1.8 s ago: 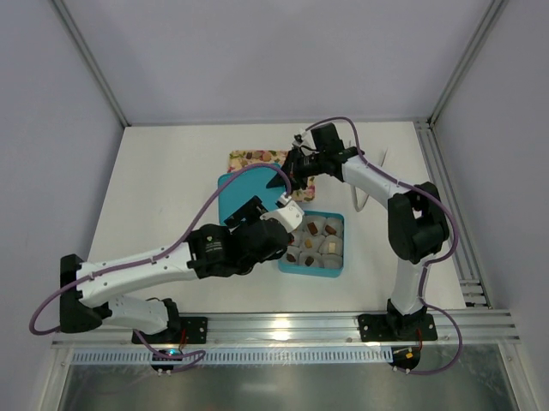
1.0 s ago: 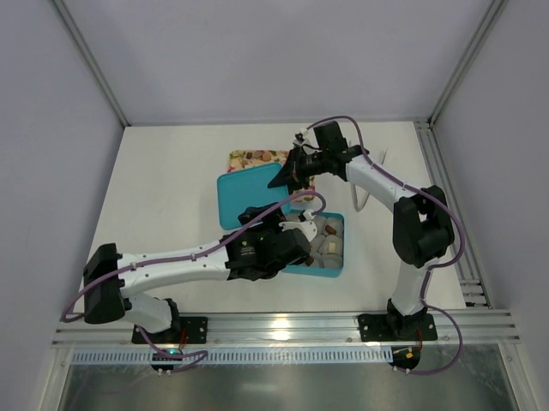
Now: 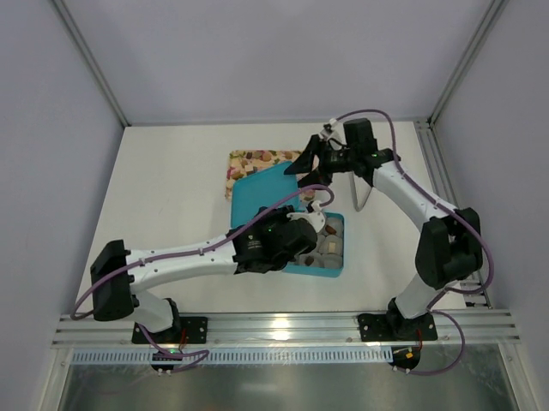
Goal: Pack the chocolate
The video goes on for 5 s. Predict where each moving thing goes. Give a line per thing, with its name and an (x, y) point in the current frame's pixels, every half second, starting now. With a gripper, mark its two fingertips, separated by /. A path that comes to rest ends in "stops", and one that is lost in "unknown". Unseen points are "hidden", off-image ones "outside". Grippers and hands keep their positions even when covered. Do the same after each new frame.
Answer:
teal square lid: (265, 198) (297, 203) (318, 220) (321, 227) (318, 231) (314, 236) (309, 228) (299, 222) (298, 227) (302, 234) (307, 236)
teal box of chocolates: (312, 244) (312, 244) (312, 244) (312, 244) (311, 244) (304, 242) (300, 241) (300, 241) (300, 241) (303, 244) (307, 247)
robot's left gripper: (264, 208)/(265, 210) (299, 209)/(300, 211) (315, 223)/(316, 223) (315, 228)/(316, 228) (311, 231)/(312, 230) (306, 234)/(307, 233) (300, 224)/(301, 223) (289, 219)/(290, 219) (288, 225)/(289, 224) (293, 232)/(293, 231) (300, 235)/(300, 234)
robot's right gripper: (286, 173)/(297, 184) (344, 167)/(358, 178) (348, 201)/(364, 210) (347, 210)/(364, 219) (346, 211)/(363, 220) (343, 213)/(360, 221) (342, 214)/(359, 223) (341, 215)/(358, 223) (338, 214)/(355, 222) (336, 215)/(353, 223) (331, 219)/(348, 227)

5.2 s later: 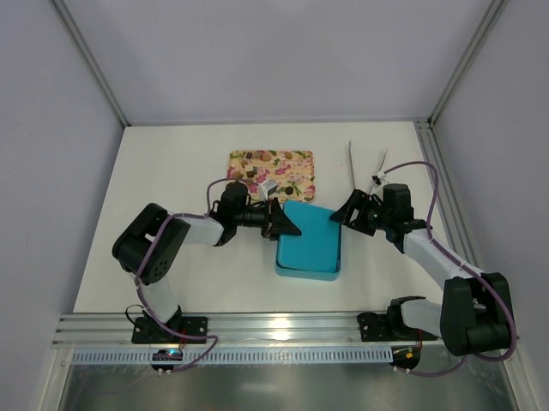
robot's left gripper: (299, 236)/(301, 233) (292, 235)/(296, 227) (284, 236)/(292, 228) (276, 240)/(285, 232) (272, 240)/(283, 233) (268, 242)/(280, 237) (271, 246)/(284, 242) (277, 246)/(291, 245) (278, 252)/(293, 253) (279, 256)/(295, 258) (277, 259)/(296, 263)
robot's right gripper: (331, 217)/(347, 224) (331, 217)/(348, 224) (331, 218)/(348, 224) (332, 218)/(348, 224) (332, 216)/(348, 222) (330, 222)/(346, 227) (328, 225)/(344, 230) (327, 231)/(343, 236) stops

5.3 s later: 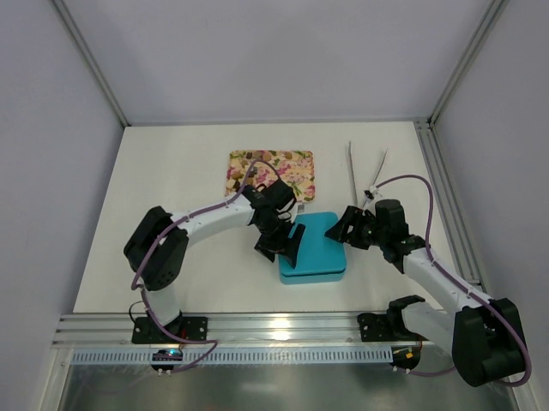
teal square lid: (311, 244) (311, 244) (311, 244) (311, 244) (311, 244) (310, 244) (310, 245) (311, 249) (309, 249) (305, 247) (299, 247)
teal box of chocolates: (311, 250) (311, 250) (311, 250) (311, 250) (311, 250) (311, 250) (311, 251) (311, 253) (309, 252) (305, 251) (299, 250)
robot's left gripper: (275, 261)/(295, 267) (277, 265)/(296, 271) (276, 268)/(296, 275) (266, 228)/(289, 226) (267, 219)/(289, 211) (267, 221)/(289, 213) (271, 222)/(292, 214) (277, 224)/(295, 217) (271, 221)/(293, 213) (257, 221)/(278, 212) (259, 253)/(280, 247)
robot's right gripper: (326, 233)/(341, 237) (327, 237)/(342, 241) (329, 243)/(343, 247) (329, 244)/(344, 247) (329, 242)/(347, 246) (331, 247)/(349, 249) (330, 258)/(347, 262) (328, 253)/(345, 258) (328, 253)/(342, 258) (326, 251)/(338, 256) (322, 251)/(332, 255)

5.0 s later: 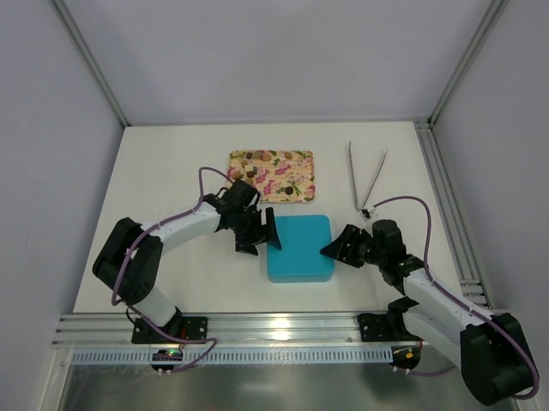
robot's left gripper: (259, 253)/(280, 247) (260, 255)/(281, 249) (258, 250)/(281, 245) (255, 244)/(278, 241) (256, 243)/(278, 240) (261, 245)/(281, 241) (264, 253)/(283, 249) (260, 254)/(281, 250) (253, 240)/(270, 235) (259, 232)/(269, 228) (240, 209)/(262, 206)
robot's right gripper: (322, 251)/(332, 255) (320, 253)/(332, 258) (317, 227)/(331, 234) (315, 221)/(325, 227) (315, 219)/(323, 223) (312, 213)/(319, 216) (308, 208)/(314, 211) (309, 215)/(318, 218) (307, 216)/(316, 218) (313, 224)/(323, 227) (325, 202)/(344, 206)

